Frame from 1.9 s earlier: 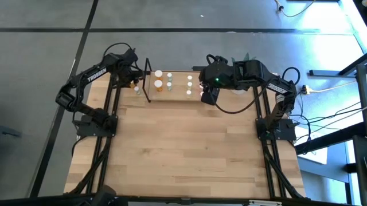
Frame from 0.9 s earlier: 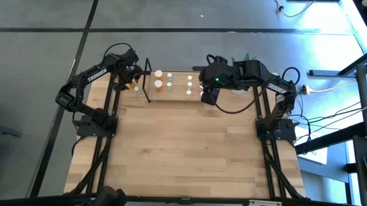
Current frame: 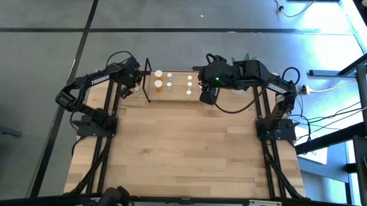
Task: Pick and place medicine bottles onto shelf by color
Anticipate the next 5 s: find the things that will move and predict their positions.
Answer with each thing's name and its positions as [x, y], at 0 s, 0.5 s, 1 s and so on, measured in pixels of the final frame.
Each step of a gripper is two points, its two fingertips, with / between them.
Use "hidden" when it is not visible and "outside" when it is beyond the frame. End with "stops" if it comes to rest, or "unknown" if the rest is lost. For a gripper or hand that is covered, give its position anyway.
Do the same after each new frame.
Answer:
small teal bottle with white cap: [138, 90] [138, 90] [138, 90] [138, 90] [138, 90] [138, 90] [138, 91] [137, 91] [136, 91] [134, 90] [128, 92]
robot's left gripper: [133, 92]/[139, 85] [134, 92]/[140, 85] [134, 92]/[139, 85] [135, 91]/[139, 86] [136, 90]/[138, 87] [136, 90]/[138, 87] [136, 90]/[139, 88] [136, 90]/[139, 89] [135, 89]/[139, 88] [132, 90]/[136, 89] [124, 94]/[128, 94]

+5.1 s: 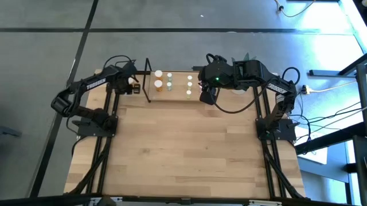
robot's left gripper: [125, 94]/[128, 94] [121, 99]/[124, 100] [123, 106]/[126, 108] [133, 113]/[136, 116] [153, 123]/[155, 125] [160, 128]/[163, 130] [163, 123]/[165, 125] [159, 123]/[162, 125] [159, 126]/[162, 128] [158, 124]/[163, 128] [157, 119]/[161, 123]
robot's right gripper: [199, 84]/[202, 75] [199, 84]/[202, 75] [199, 84]/[202, 75] [199, 83]/[202, 75] [198, 109]/[196, 100] [199, 112]/[196, 104] [198, 112]/[195, 104] stops

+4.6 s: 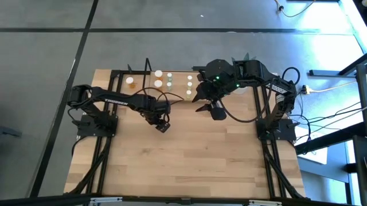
robot's left gripper: [157, 125]/[162, 128] [156, 117]/[161, 121] [148, 113]/[150, 119] [145, 114]/[147, 122] [142, 112]/[144, 119] [141, 110]/[143, 117] stops
robot's right gripper: [196, 111]/[193, 103] [196, 111]/[193, 102] [195, 111]/[192, 102] [191, 111]/[188, 102] [172, 121]/[169, 113] [160, 127]/[157, 120] stops

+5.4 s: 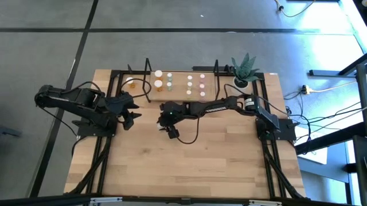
small teal bottle with white cap: [160, 126] [161, 126] [161, 126] [160, 126] hidden hidden hidden hidden hidden [169, 94] [169, 94]
robot's left gripper: [139, 108]/[142, 115] [139, 108]/[142, 115] [139, 108]/[142, 115] [139, 108]/[142, 115] [139, 108]/[141, 115] [139, 106]/[141, 113] [139, 106]/[141, 113] [139, 106]/[141, 113] [138, 102]/[142, 108] stops
robot's right gripper: [160, 130]/[157, 123] [161, 131]/[159, 124] [160, 130]/[159, 124] [160, 129]/[159, 125] [160, 112]/[161, 108] [166, 92]/[169, 89] stops

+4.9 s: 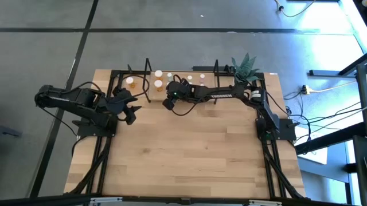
robot's left gripper: [138, 100]/[142, 107] [138, 100]/[142, 107] [138, 100]/[142, 107] [138, 100]/[142, 107] [138, 100]/[142, 107] [138, 100]/[142, 107] [134, 97]/[139, 103] [126, 89]/[132, 93] [123, 88]/[129, 92] [124, 87]/[130, 90] [126, 85]/[132, 88]
robot's right gripper: [167, 93]/[170, 90] [168, 94]/[170, 91] [167, 95]/[170, 92] [167, 95]/[170, 92] [167, 94]/[172, 90] [163, 90]/[168, 86] [162, 87]/[167, 82] [155, 85]/[159, 78] [156, 96]/[158, 87] [159, 110]/[159, 101] [159, 110]/[159, 101]

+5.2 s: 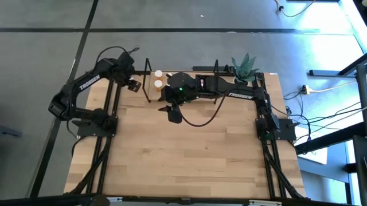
robot's left gripper: [128, 85]/[134, 88] [129, 73]/[135, 75] [128, 80]/[134, 83] [129, 80]/[136, 83] [123, 77]/[137, 78] [125, 77]/[138, 77] [126, 78]/[139, 77] [130, 75]/[141, 79] [128, 73]/[136, 82] [128, 73]/[136, 82] [128, 76]/[135, 85]

